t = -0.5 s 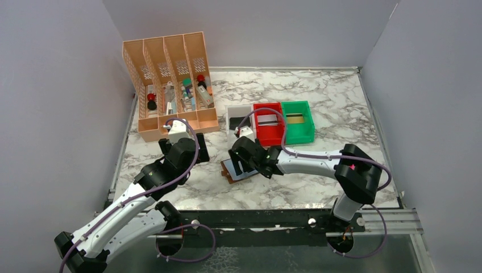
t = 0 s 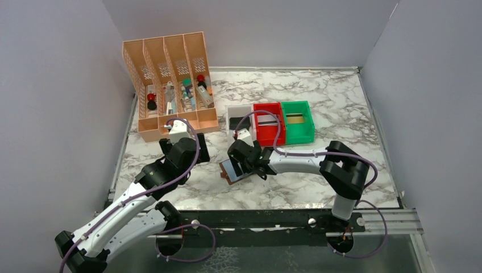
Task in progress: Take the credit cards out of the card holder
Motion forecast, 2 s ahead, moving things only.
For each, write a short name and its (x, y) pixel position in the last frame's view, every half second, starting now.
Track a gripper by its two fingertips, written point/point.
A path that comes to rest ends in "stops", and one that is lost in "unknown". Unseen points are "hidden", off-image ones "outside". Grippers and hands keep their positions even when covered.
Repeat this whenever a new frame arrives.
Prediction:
brown card holder with blue-grey sleeves: (240, 168) (241, 168) (245, 168) (251, 171) (251, 171)
robot's right gripper: (239, 167)/(256, 160) (241, 166)/(257, 159) (245, 164)/(255, 161) (249, 165)/(266, 159) (284, 122)/(306, 122)

